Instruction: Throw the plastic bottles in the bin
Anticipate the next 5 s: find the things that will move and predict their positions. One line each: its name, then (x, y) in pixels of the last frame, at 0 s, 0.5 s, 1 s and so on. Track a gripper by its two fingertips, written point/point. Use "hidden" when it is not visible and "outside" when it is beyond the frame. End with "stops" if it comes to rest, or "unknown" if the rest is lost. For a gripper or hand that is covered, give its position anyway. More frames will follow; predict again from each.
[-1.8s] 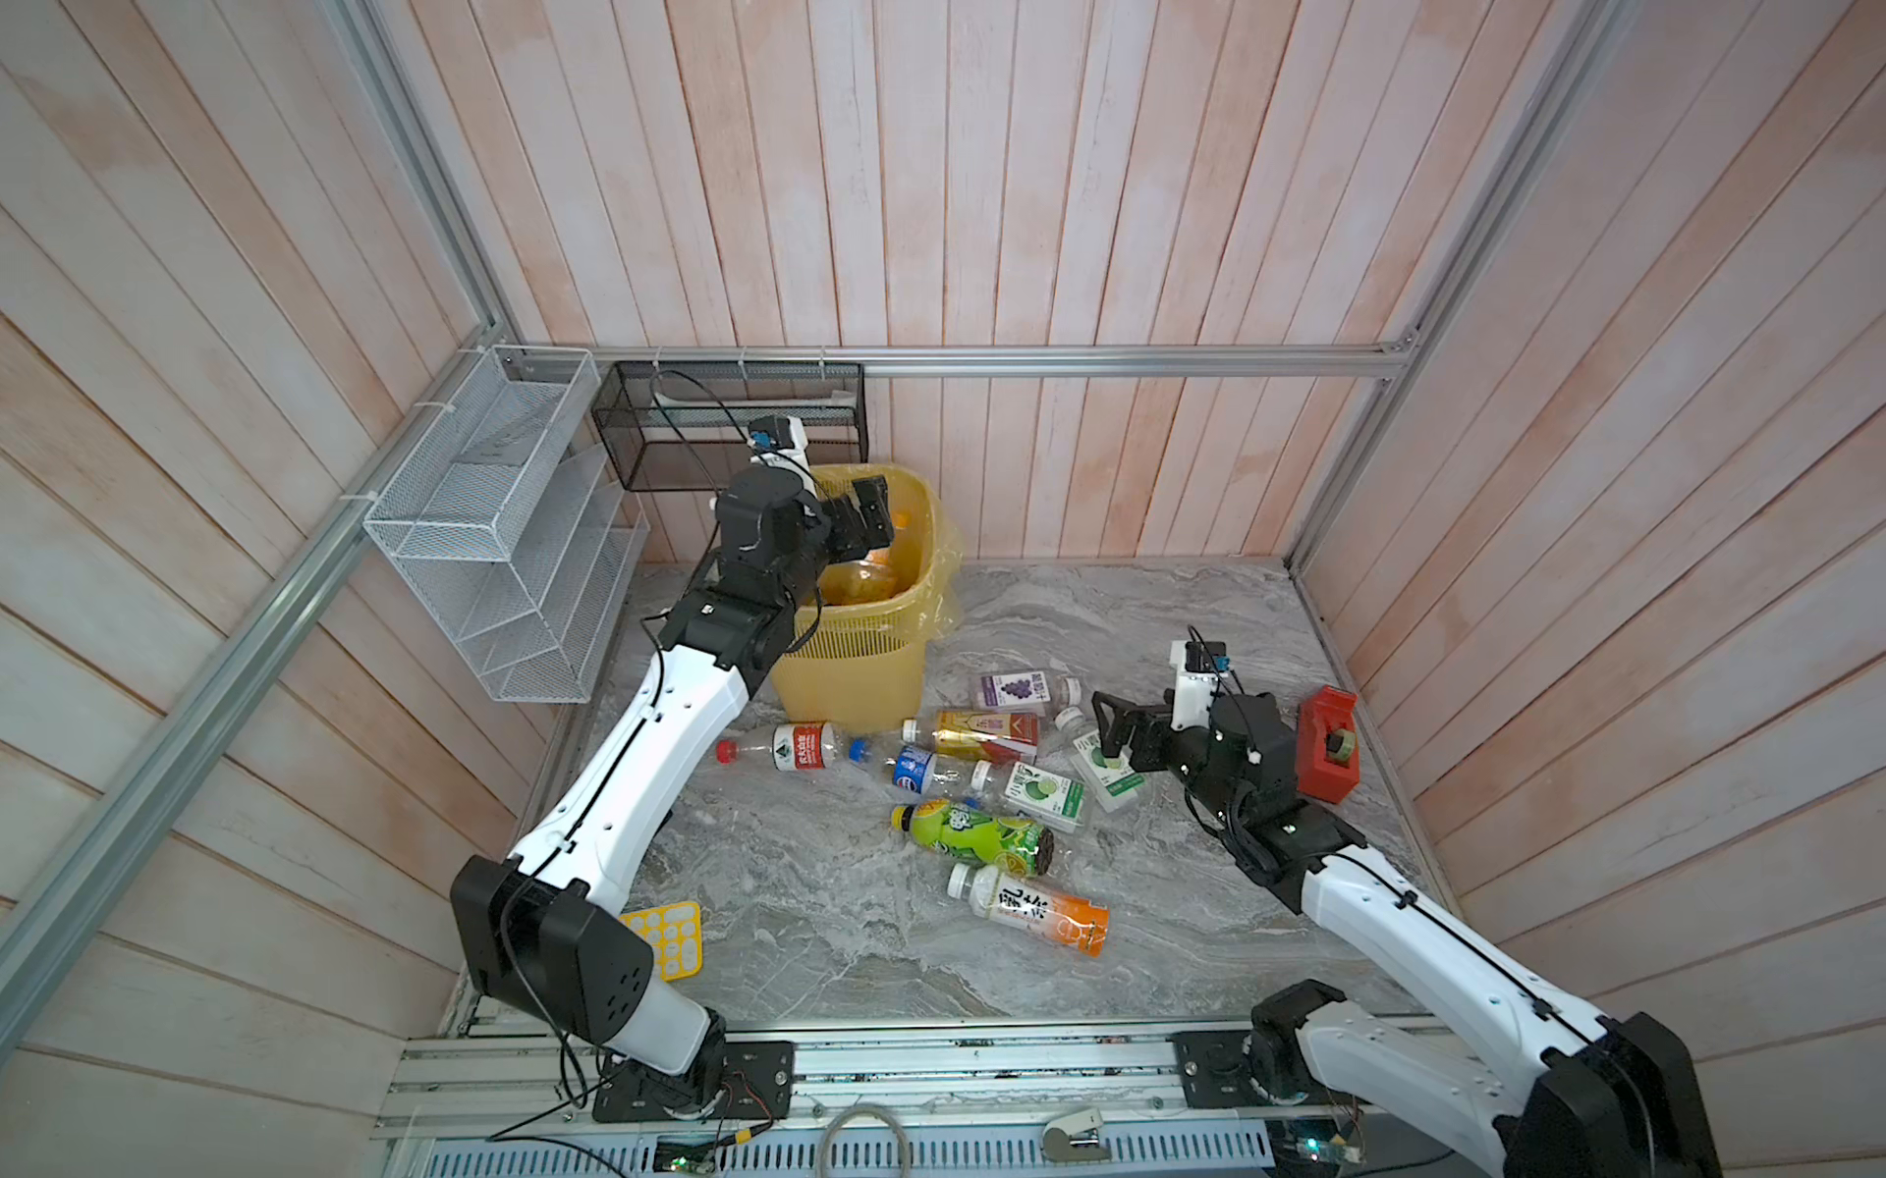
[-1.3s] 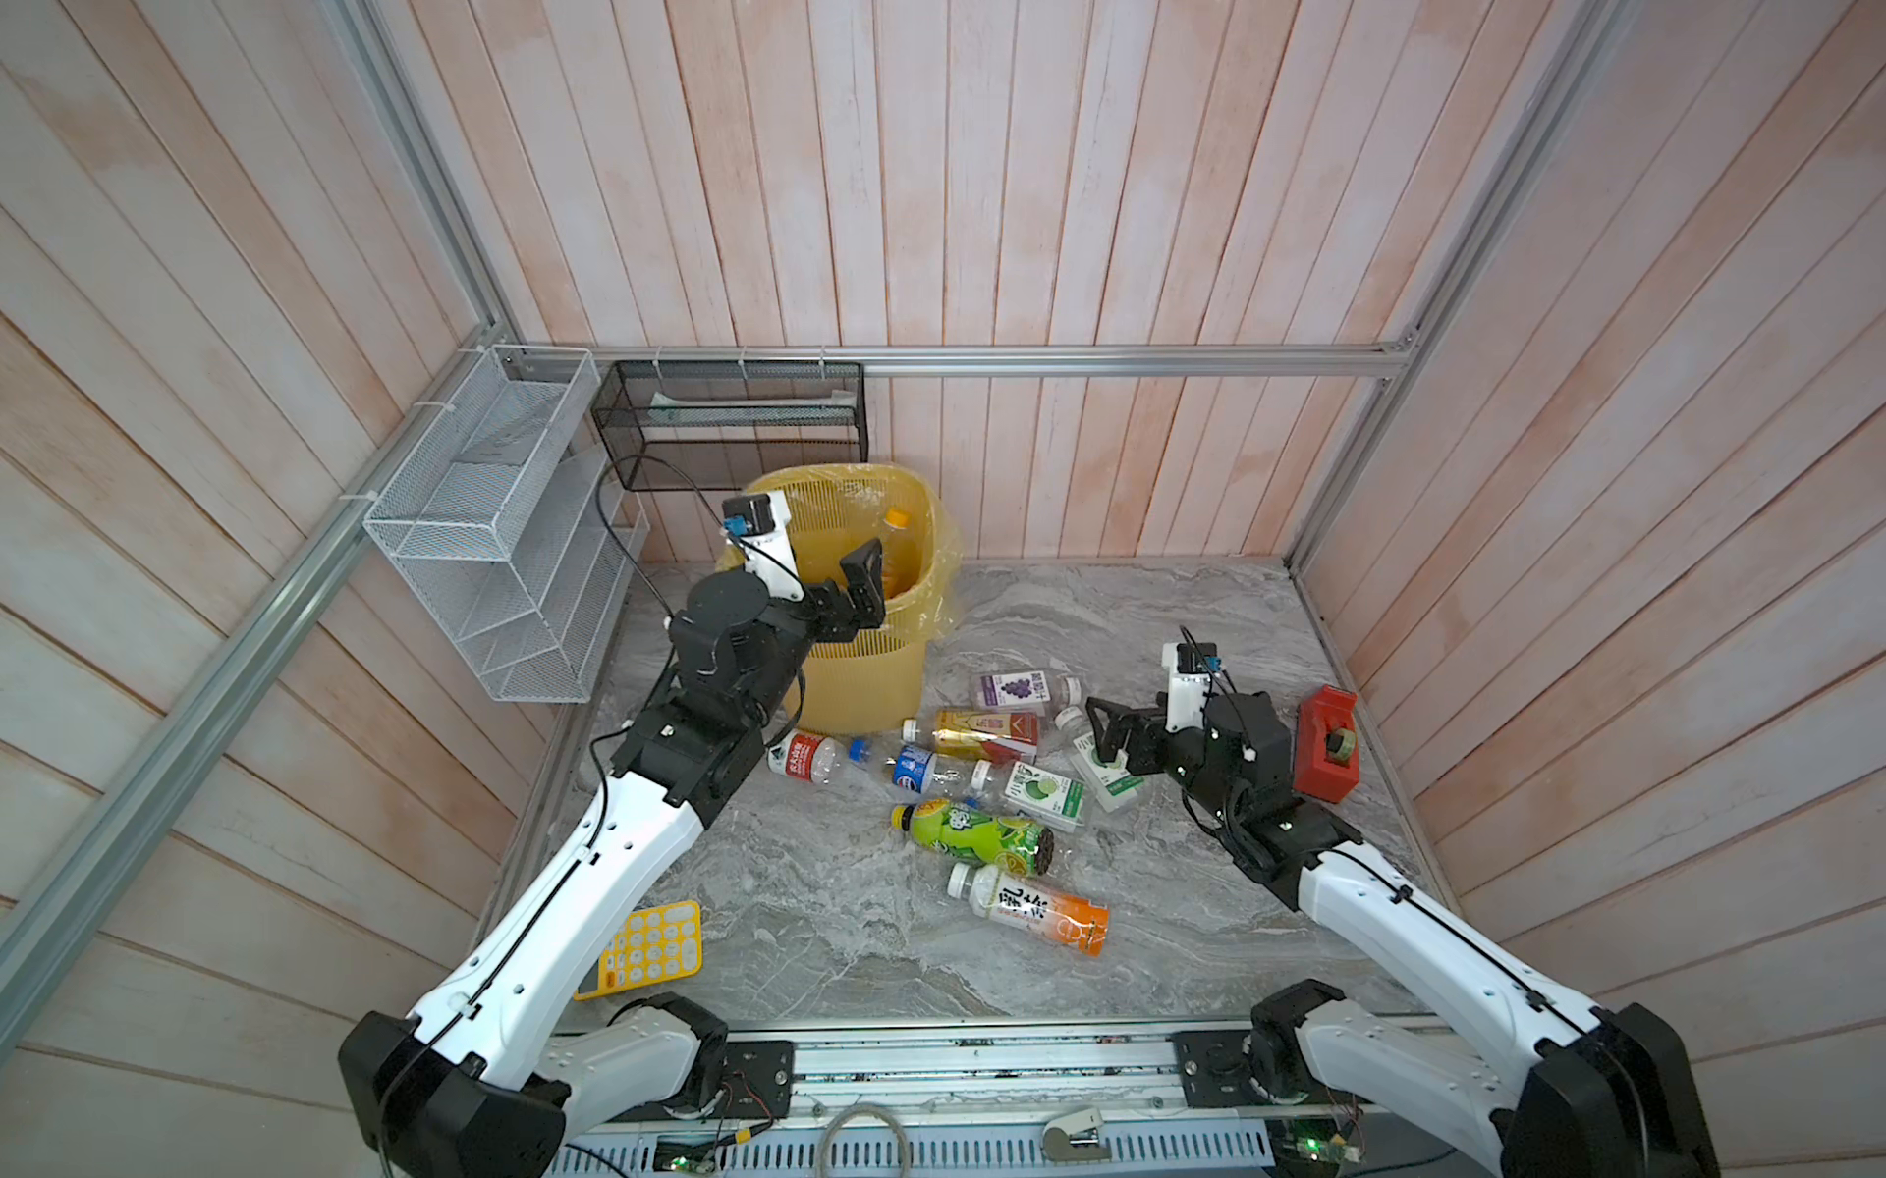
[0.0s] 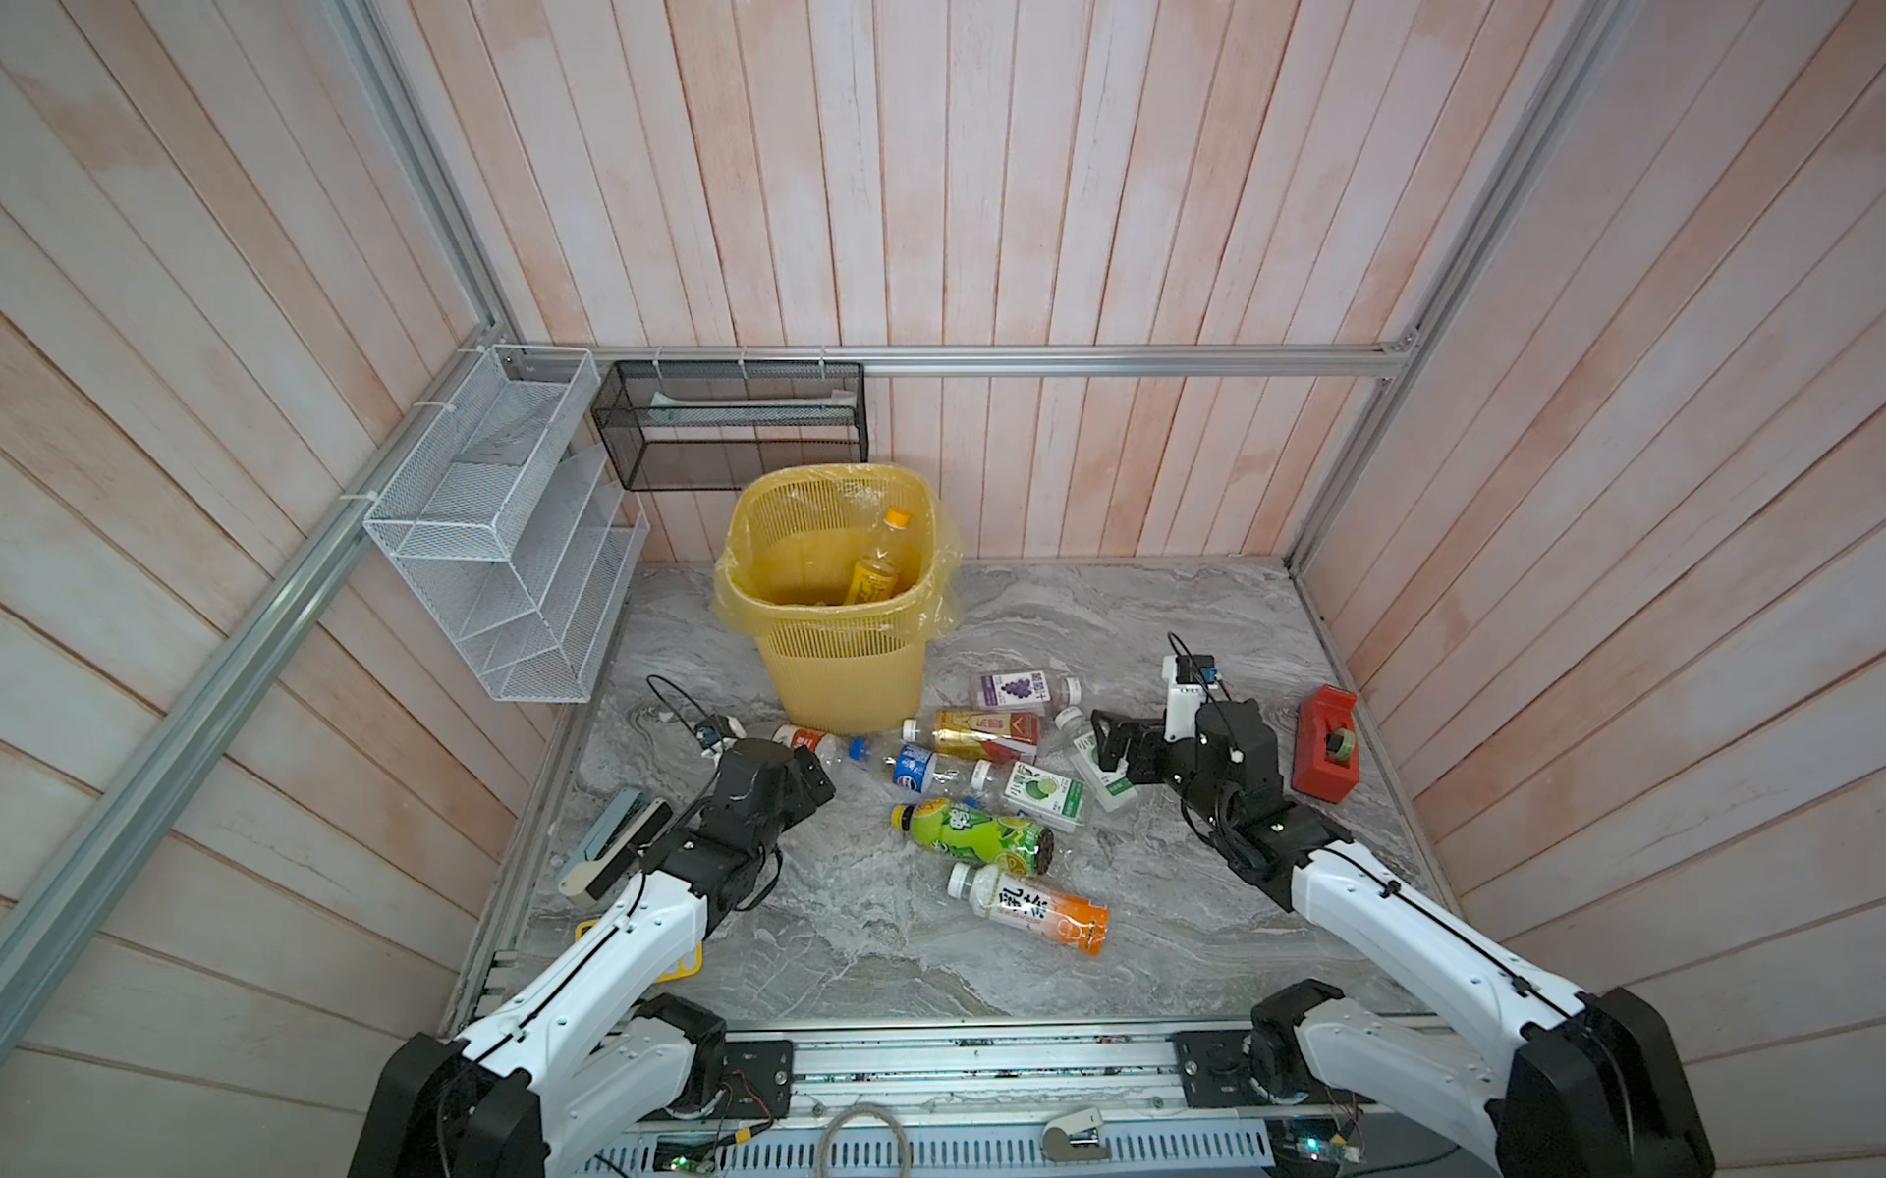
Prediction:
clear bottle with red label and cap: (790, 742) (784, 742) (784, 742) (784, 742) (783, 742) (782, 740) (781, 739) (776, 739) (770, 737) (762, 734) (732, 719)
robot's left gripper: (753, 797)/(815, 759) (760, 791)/(814, 750) (766, 786)/(813, 746) (773, 781)/(818, 742) (772, 773)/(817, 732) (777, 778)/(811, 727) (785, 783)/(812, 731) (778, 778)/(805, 727) (776, 772)/(801, 722) (785, 760)/(802, 728) (758, 756)/(776, 728)

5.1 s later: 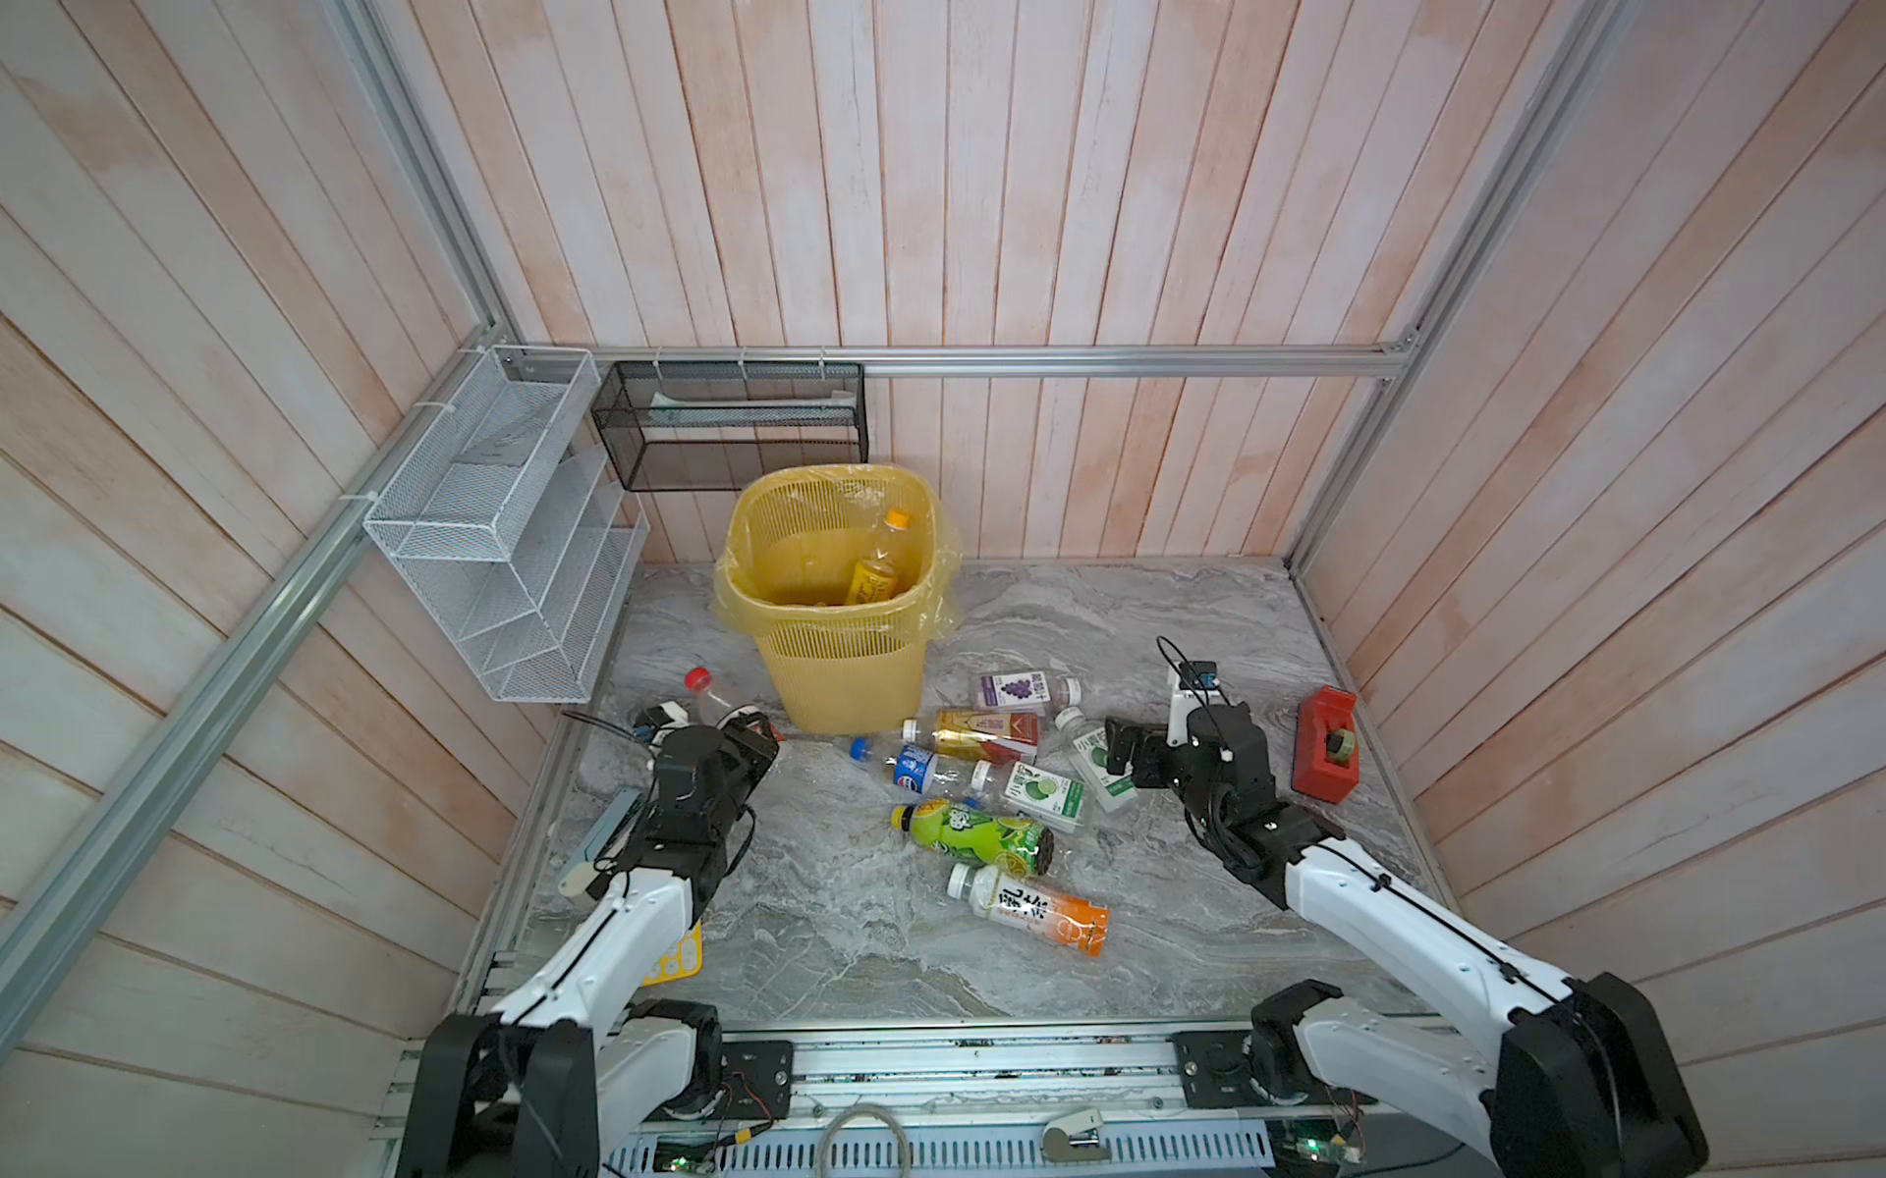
clear bottle with red label and cap: (725, 716) hidden hidden hidden (834, 574) stops
clear bottle with green and white label: (1099, 757) (1099, 757) (1099, 757) (1099, 757) (1099, 757) (1099, 757) (1099, 757) (1102, 753) (1112, 738) (1114, 733) (1126, 717)
robot's left gripper: (745, 744)/(764, 717) (669, 663)/(699, 639) (775, 510)/(826, 495) (744, 550)/(824, 533) (787, 626)/(872, 625) (794, 706)/(871, 700) (787, 742)/(861, 731) (780, 742)/(854, 729) (773, 749)/(847, 734) stops
robot's right gripper: (1109, 720)/(1181, 722) (1126, 713)/(1199, 719) (1129, 709)/(1202, 715) (1131, 711)/(1204, 716) (1122, 717)/(1194, 720) (1111, 742)/(1182, 743) (1088, 753)/(1153, 746) (1085, 763)/(1144, 752) (1106, 764)/(1151, 758) stops

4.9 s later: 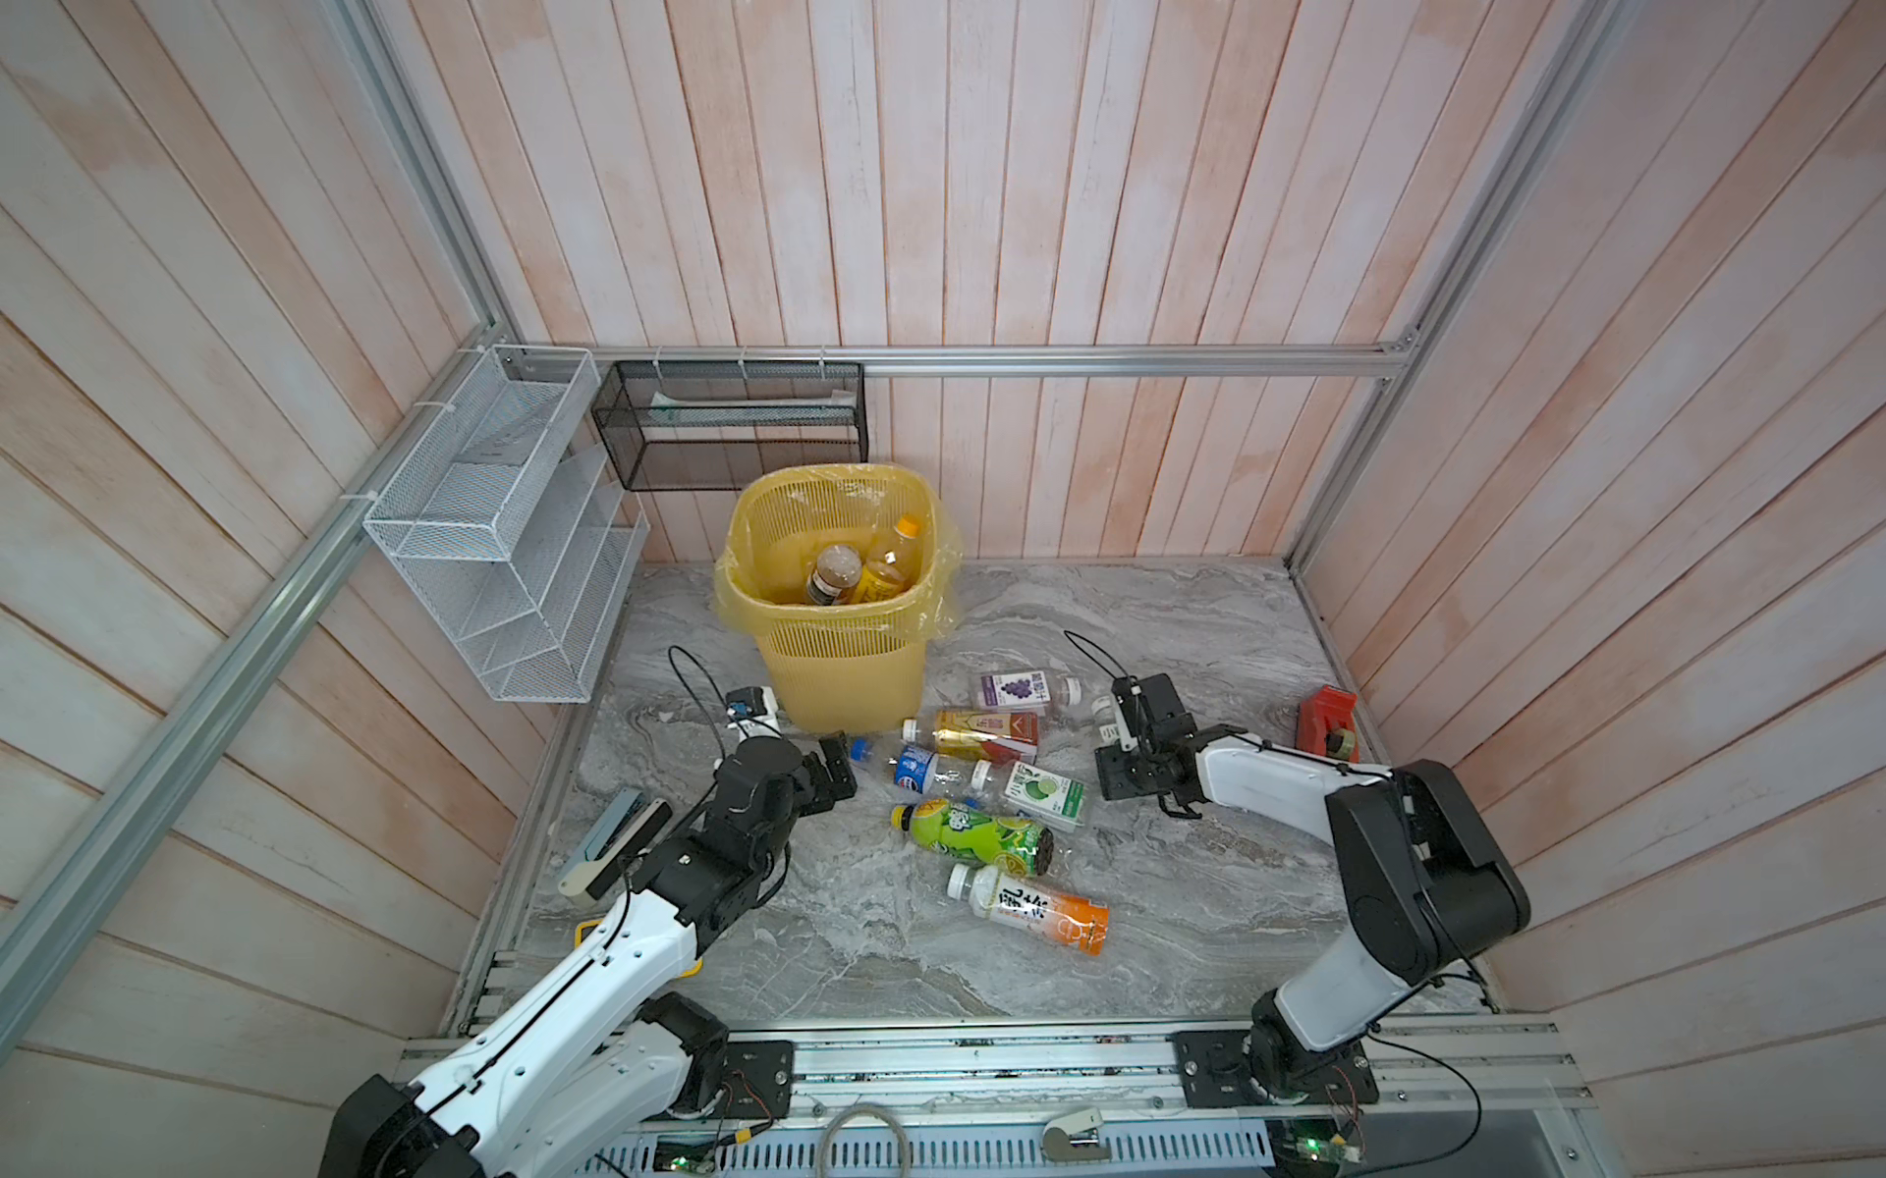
clear bottle with green and white label: (1117, 733) (1161, 654) (1024, 505) (868, 540) (834, 595) stops
robot's left gripper: (769, 754)/(842, 737) (748, 783)/(817, 758) (752, 800)/(819, 772) (759, 804)/(827, 779) (765, 799)/(834, 779) (786, 796)/(857, 782) (789, 795)/(860, 782) (779, 789)/(849, 770) (759, 790)/(827, 763) stops
robot's right gripper: (1104, 774)/(1148, 767) (1133, 684)/(1183, 681) (1038, 516)/(1079, 505) (871, 536)/(926, 514) (1028, 557)/(1099, 538) (1072, 723)/(1139, 712) (1052, 714)/(1112, 719) (1007, 705)/(1062, 686) (997, 744)/(1035, 699) (992, 755)/(1019, 711) (987, 757)/(1007, 716)

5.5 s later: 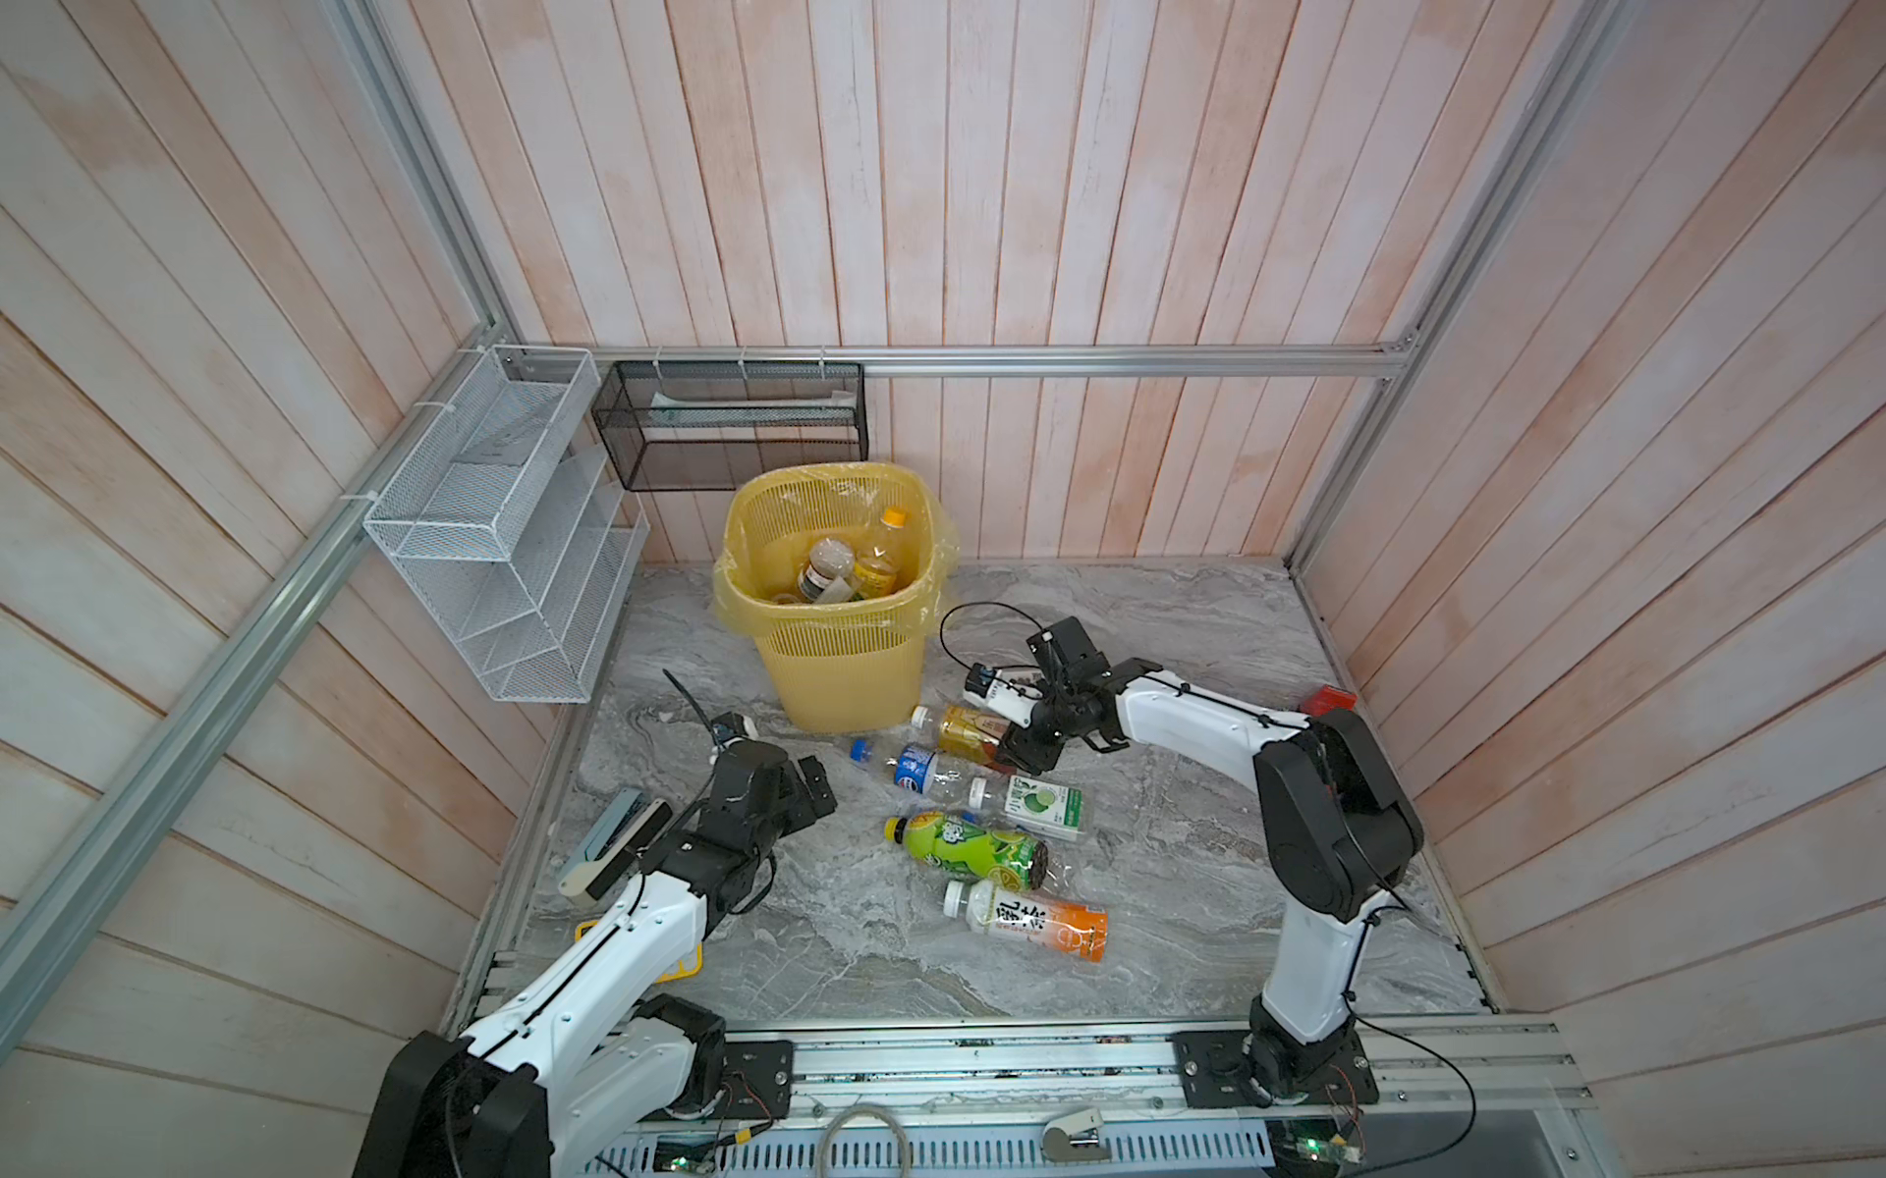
gold and red tea bottle: (981, 736) (1008, 739) (1010, 739) (1015, 726) (1047, 638) (987, 527) (853, 504) (848, 589) stops
robot's left gripper: (755, 797)/(822, 770) (754, 801)/(821, 773) (754, 802)/(821, 775) (754, 803)/(822, 776) (750, 798)/(817, 769) (747, 794)/(815, 765) (747, 797)/(815, 770) (747, 798)/(816, 771) (810, 785)/(882, 789) (904, 800)/(963, 855) (942, 825)/(978, 889)
robot's right gripper: (997, 760)/(1013, 725) (1030, 767)/(1053, 729) (1030, 782)/(1054, 743) (1029, 776)/(1051, 743) (1055, 702)/(1086, 668) (1028, 491)/(1065, 468) (851, 535)/(894, 515) (955, 494)/(1024, 464) (1057, 643)/(1123, 627) (1104, 670)/(1171, 665) (1112, 672)/(1180, 668)

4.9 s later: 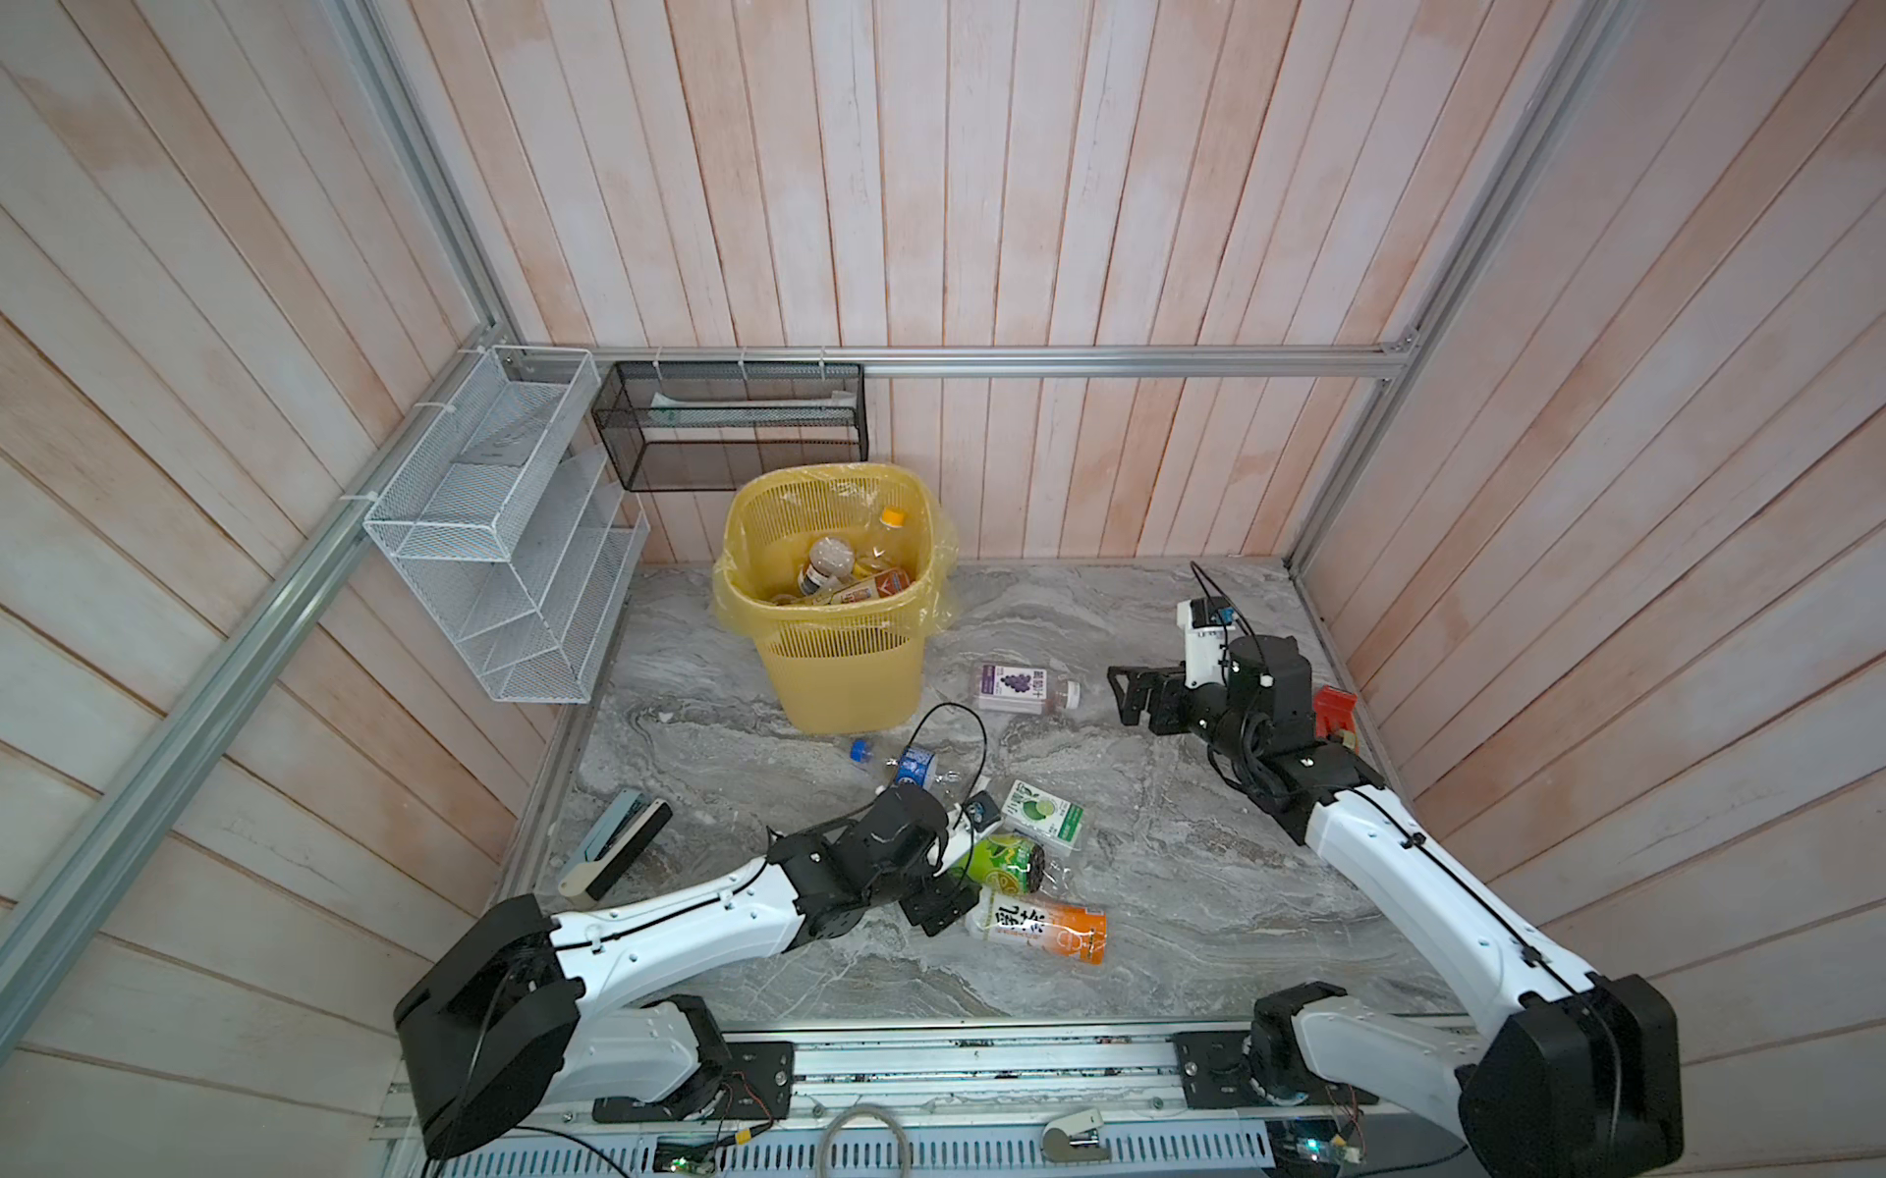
lime green bottle with yellow cap: (964, 851) (975, 848) (978, 845) (981, 842) (981, 839) (977, 830) (973, 823) (968, 810) (923, 686) (802, 451) (843, 513)
robot's left gripper: (939, 825)/(977, 889) (960, 820)/(992, 881) (963, 822)/(992, 879) (962, 813)/(994, 874) (967, 805)/(1000, 867) (971, 799)/(1001, 855) (974, 805)/(995, 846) (972, 789)/(993, 827) (919, 681)/(957, 712) (779, 443)/(844, 463) (790, 488)/(872, 507)

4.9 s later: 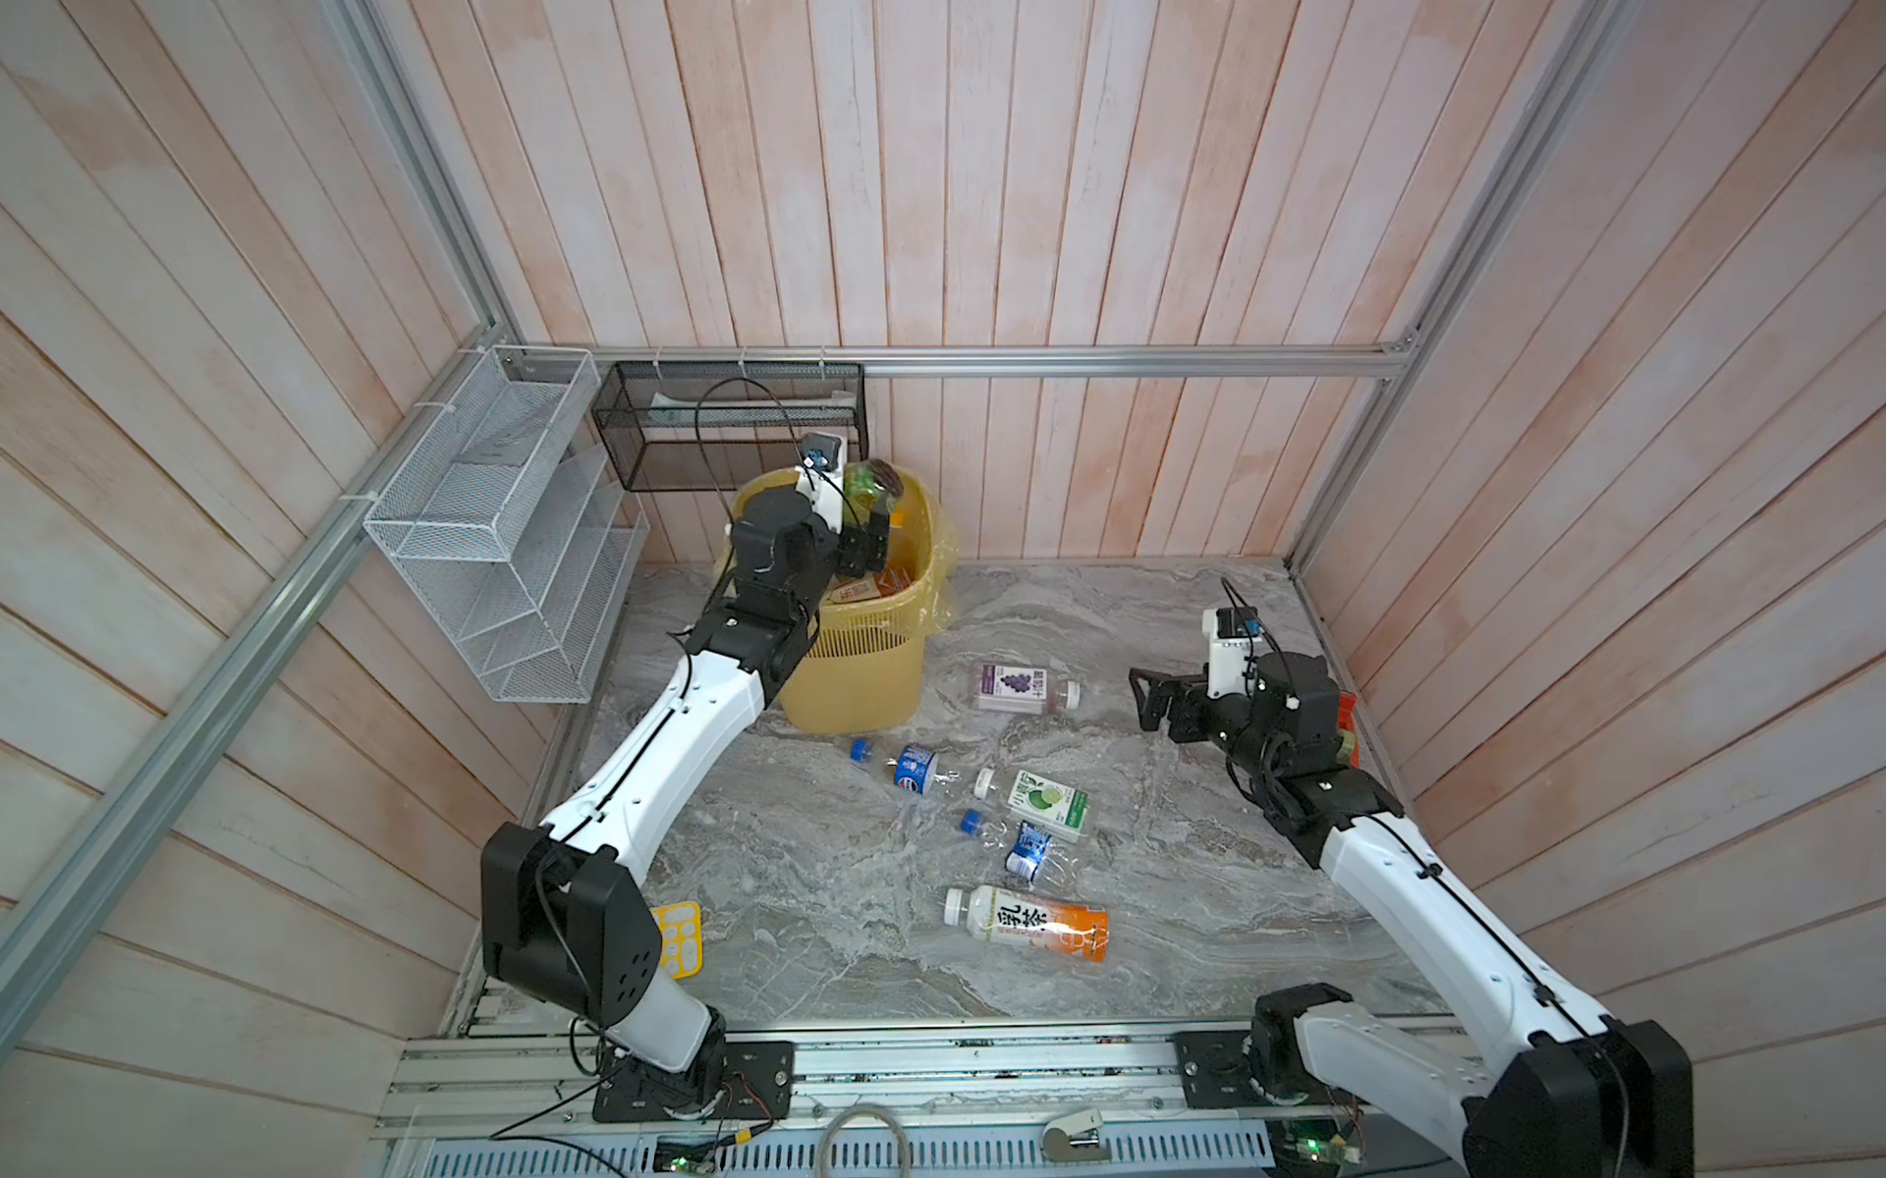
lime green bottle with yellow cap: (846, 504) (837, 540) stops
orange and white bottle: (1028, 922) (1028, 922) (1028, 922) (1028, 922) (1028, 922) (1017, 939) (967, 872) (939, 668) (861, 597) (799, 556) (778, 560)
robot's left gripper: (808, 481)/(882, 497) (750, 486)/(844, 505) (763, 598)/(854, 611) (767, 696)/(851, 698) (760, 738)/(840, 734) (752, 745)/(832, 740) (724, 753)/(805, 740) (705, 758)/(785, 735) (714, 747)/(793, 729) (716, 737)/(795, 720) (727, 730)/(805, 714)
robot's right gripper: (1133, 672)/(1202, 668) (1131, 676)/(1200, 672) (1116, 696)/(1180, 687) (1036, 818)/(1093, 785) (1014, 937)/(1067, 883) (989, 960)/(1027, 912) (937, 871)/(959, 846) (1016, 512)/(1049, 497) (823, 456)/(848, 451) (847, 459)/(907, 447) (957, 564)/(1022, 549)

